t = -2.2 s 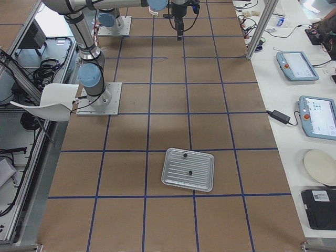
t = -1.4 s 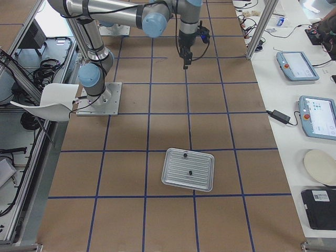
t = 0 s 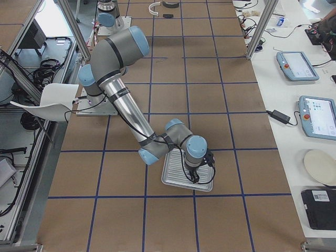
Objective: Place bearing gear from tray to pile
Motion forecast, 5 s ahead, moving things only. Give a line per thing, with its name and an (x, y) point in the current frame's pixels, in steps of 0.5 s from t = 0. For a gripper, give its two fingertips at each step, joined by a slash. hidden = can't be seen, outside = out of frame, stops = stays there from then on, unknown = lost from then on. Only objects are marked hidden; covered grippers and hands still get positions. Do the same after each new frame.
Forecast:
small black bearing gear: (190, 173) (196, 161) (202, 150) (204, 130) (197, 93) (186, 77) (176, 62) (168, 50) stops
robot's left gripper: outside outside outside outside outside outside outside outside (186, 10)/(187, 17) (177, 36)/(177, 44) (170, 43)/(171, 50)
robot's right gripper: (187, 164)/(193, 180) (188, 169)/(191, 177) (193, 165)/(194, 169) (202, 126)/(203, 129) (195, 85)/(196, 88) (181, 54)/(180, 57) (172, 44)/(171, 47) (182, 43)/(180, 53) (194, 63)/(196, 73) (195, 87)/(201, 98) (186, 118)/(196, 129)

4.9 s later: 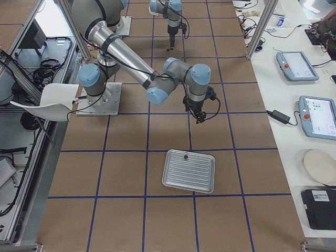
small black bearing gear: (168, 50) (168, 50) (168, 51) (170, 48) (172, 35) (169, 19) (165, 9) (165, 10) stops
small black bearing gear: (186, 157) (186, 157) (186, 157) (186, 157) (186, 157) (186, 157) (186, 157) (186, 157) (186, 157) (191, 143) (196, 118)
robot's left gripper: (171, 42)/(172, 49) (168, 45)/(168, 53) (168, 48)/(168, 53) (169, 48)/(169, 50) (172, 37)/(172, 39) (170, 14)/(170, 16) (164, 7)/(165, 8) (165, 6)/(165, 9) outside/(167, 6) outside/(169, 1) outside
robot's right gripper: (188, 110)/(198, 121) (185, 132)/(197, 143) (183, 139)/(196, 149) (181, 144)/(195, 154) (179, 150)/(194, 157) (180, 152)/(194, 158) (181, 153)/(193, 158) (183, 156)/(192, 159) (185, 156)/(189, 158) (188, 150)/(191, 152) (197, 115)/(200, 117)

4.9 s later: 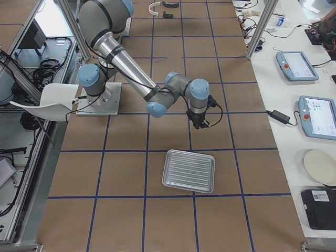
small black bearing gear: (197, 127) (192, 93) (187, 62) (180, 58) (176, 56) (176, 56) (176, 56) (176, 55) (176, 52) (177, 49) hidden
robot's left gripper: outside outside outside outside outside (180, 7)/(182, 15) (180, 36)/(181, 45) (178, 50)/(178, 58) (177, 53)/(177, 59) (178, 52)/(178, 55) (176, 29)/(176, 32)
robot's right gripper: (195, 126)/(199, 128) (195, 86)/(197, 88) (185, 60)/(186, 62) (177, 52)/(176, 54) (184, 50)/(183, 57) (191, 51)/(192, 60) (175, 43)/(175, 53) (164, 36)/(165, 46) (185, 29)/(187, 39) (185, 30)/(186, 40) (184, 32)/(185, 42)

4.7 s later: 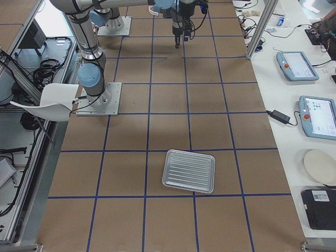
robot's left gripper: (177, 46)/(177, 48) (175, 16)/(175, 18) outside/(171, 2) outside/(169, 0) (167, 5)/(167, 6) outside/(168, 5) outside outside outside outside outside

